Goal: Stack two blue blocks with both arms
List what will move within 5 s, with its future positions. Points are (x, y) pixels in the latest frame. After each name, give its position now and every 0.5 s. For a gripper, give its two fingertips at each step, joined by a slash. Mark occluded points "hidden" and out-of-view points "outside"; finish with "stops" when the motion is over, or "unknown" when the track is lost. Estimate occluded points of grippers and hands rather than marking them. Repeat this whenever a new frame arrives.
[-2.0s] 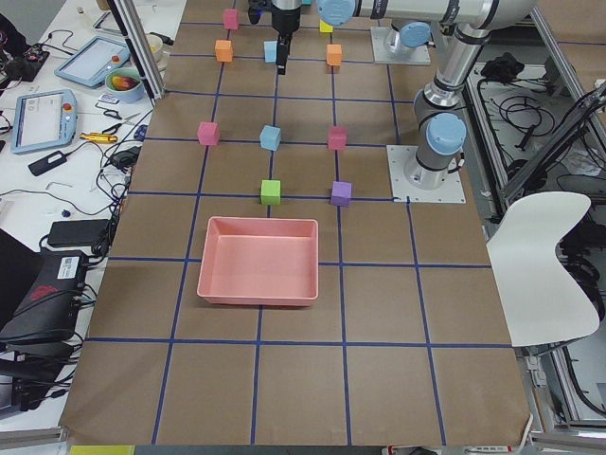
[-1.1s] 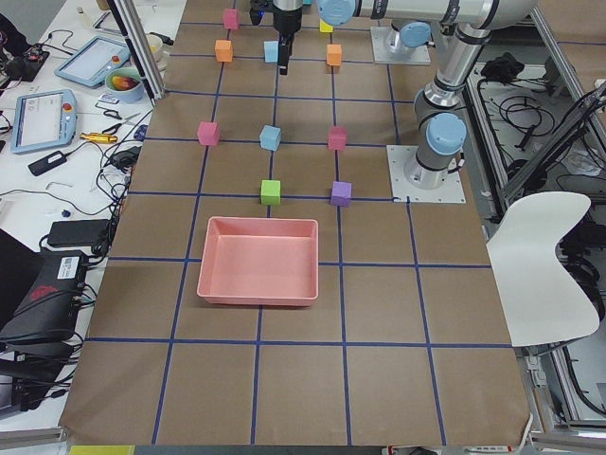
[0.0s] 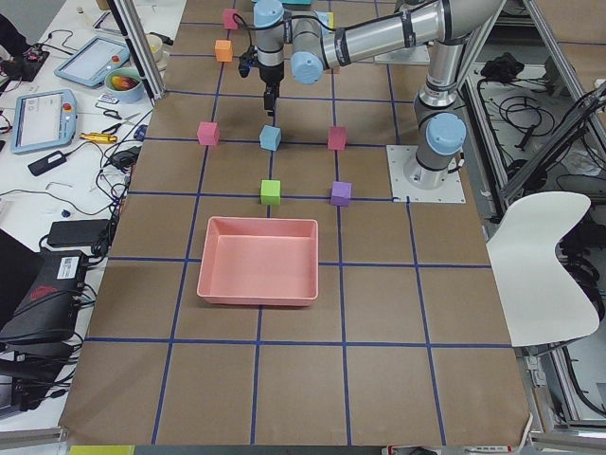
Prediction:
light blue block: (271, 137) (271, 137) (271, 137) (271, 137) (270, 137) (269, 137) (268, 137) (261, 131) (249, 119) (245, 110) (241, 101)
light blue block: hidden hidden hidden (272, 51) (261, 60) (249, 69) (239, 78) (241, 87) stops
robot's left gripper: (272, 118)/(276, 101) (269, 135)/(276, 119) (268, 145)/(274, 129) (269, 149)/(275, 133) (270, 149)/(275, 135) (270, 148)/(274, 138) (268, 146)/(272, 136) (257, 139)/(262, 129) (248, 127)/(252, 117) (241, 115)/(245, 105) (237, 109)/(242, 99)
robot's right gripper: (272, 20)/(272, 7) (262, 42)/(260, 29) (267, 52)/(266, 40) (272, 56)/(270, 45) (262, 47)/(262, 40) (243, 56)/(245, 48) (238, 80)/(240, 72) (240, 87)/(242, 80) (241, 91)/(243, 83) stops

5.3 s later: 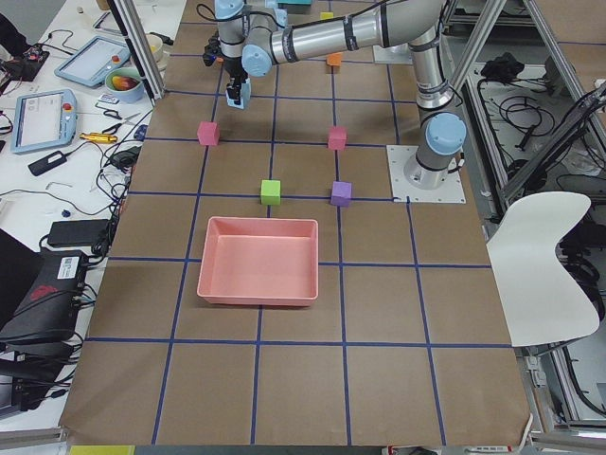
light blue block: (239, 96) (238, 89) (237, 81) (237, 76) stops
robot's left gripper: (238, 107)/(242, 97) (237, 101)/(241, 91) (238, 95)/(241, 85) (237, 83)/(239, 73) (240, 83)/(242, 73) (242, 84)/(243, 74) (242, 86)/(244, 77) (241, 86)/(242, 76) (241, 87)/(242, 77) (241, 88)/(242, 74) (239, 80)/(240, 64)
robot's right gripper: (239, 90)/(242, 77) (240, 63)/(243, 50) (259, 25)/(261, 12) (284, 3)/outside outside (295, 2)/outside (295, 1)/outside stops

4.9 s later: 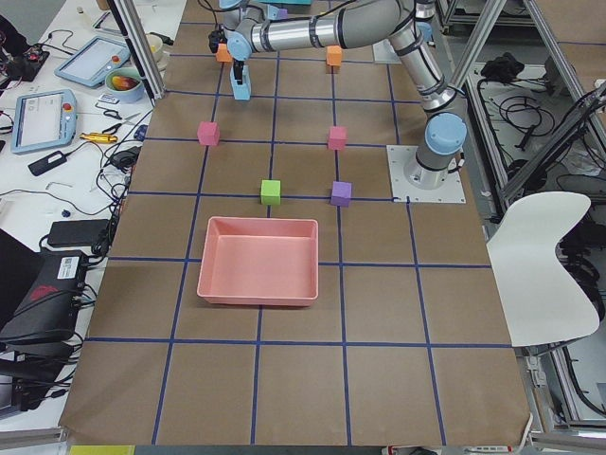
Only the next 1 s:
robot's left gripper: (238, 82)/(240, 66) (245, 75)/(248, 58) (268, 75)/(275, 58)

